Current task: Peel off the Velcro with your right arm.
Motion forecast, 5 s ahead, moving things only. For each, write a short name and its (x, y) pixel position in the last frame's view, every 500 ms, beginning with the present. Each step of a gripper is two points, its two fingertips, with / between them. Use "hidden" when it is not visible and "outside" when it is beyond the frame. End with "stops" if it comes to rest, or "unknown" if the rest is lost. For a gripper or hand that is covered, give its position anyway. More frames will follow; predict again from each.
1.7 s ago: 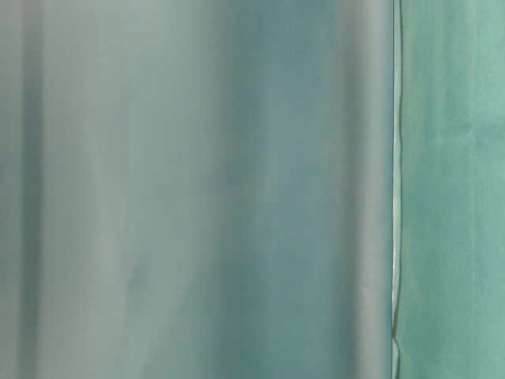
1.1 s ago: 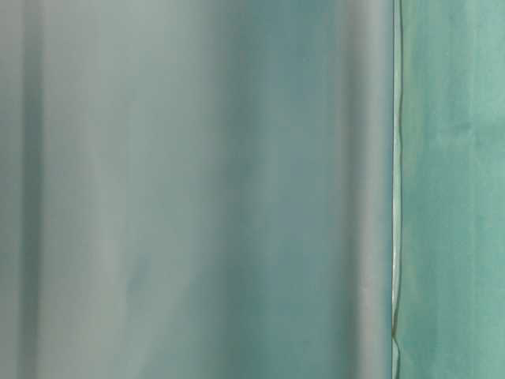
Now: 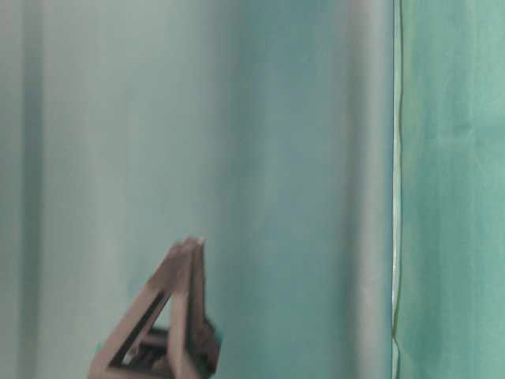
black Velcro strap: hidden hidden hidden hidden hidden hidden hidden (503, 158) (412, 186) (310, 218) (275, 247)
left gripper: (192, 238)/(200, 241) (250, 194)/(247, 199) (363, 199)/(357, 198) (482, 187)/(467, 190) outside outside outside outside (427, 199)/(421, 197) (324, 227)/(320, 226) (286, 251)/(291, 254)

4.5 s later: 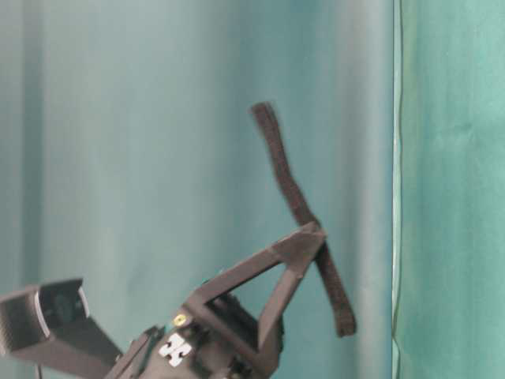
black Velcro strap: (306, 219) (274, 249) (237, 277) (237, 285) (239, 286) (241, 287) (243, 288) (244, 290) (245, 293) (237, 297) (235, 299)
left gripper: (320, 228)/(316, 227) (284, 252)/(290, 255) (240, 277)/(252, 281) (239, 286)/(252, 290) (241, 286)/(254, 290) (243, 286)/(255, 290) (245, 287)/(257, 291) (248, 288)/(260, 292) (249, 291)/(261, 295) (240, 297)/(252, 301) (238, 301)/(251, 304)
right gripper: outside (147, 42)/(193, 14) (158, 98)/(208, 76) (159, 134)/(212, 119) (167, 154)/(220, 141) (174, 174)/(229, 163) (181, 189)/(237, 180) (184, 197)/(241, 189) (185, 200)/(248, 191) (185, 200)/(246, 191) (187, 203)/(247, 196)

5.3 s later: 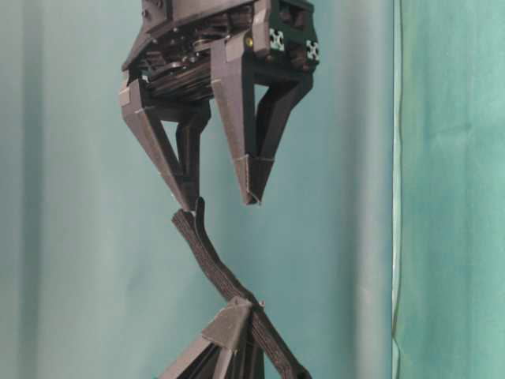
right gripper: (191, 211)/(252, 205) (188, 219)/(249, 213) (198, 222)/(260, 217) (209, 225)/(227, 222) (198, 226)/(206, 226) (199, 226)/(207, 226) (200, 227)/(208, 227) (197, 232)/(218, 232) (194, 238)/(232, 238) (199, 236)/(208, 239) (202, 235)/(213, 239)

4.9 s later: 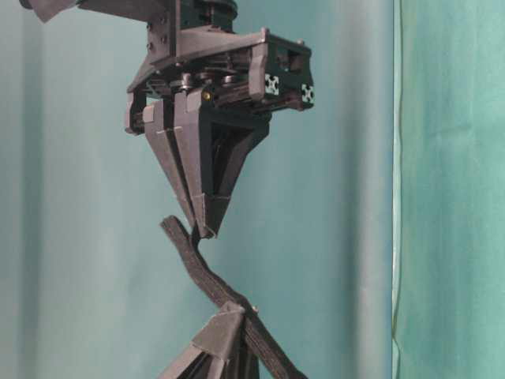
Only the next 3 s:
black Velcro strap: (233, 302) (230, 300) (226, 294) (227, 294) (232, 297) (229, 301) (222, 302)
left gripper: (238, 304)/(251, 309) (231, 303)/(245, 308) (227, 302)/(240, 306) (227, 302)/(240, 306) (228, 301)/(241, 306) (224, 300)/(237, 305) (215, 301)/(229, 306)
right gripper: (198, 234)/(208, 238) (222, 241)/(233, 246) (255, 255)/(266, 257) (295, 289)/(307, 291) (336, 304)/(348, 305) (342, 300)/(355, 301) (336, 293)/(349, 294)

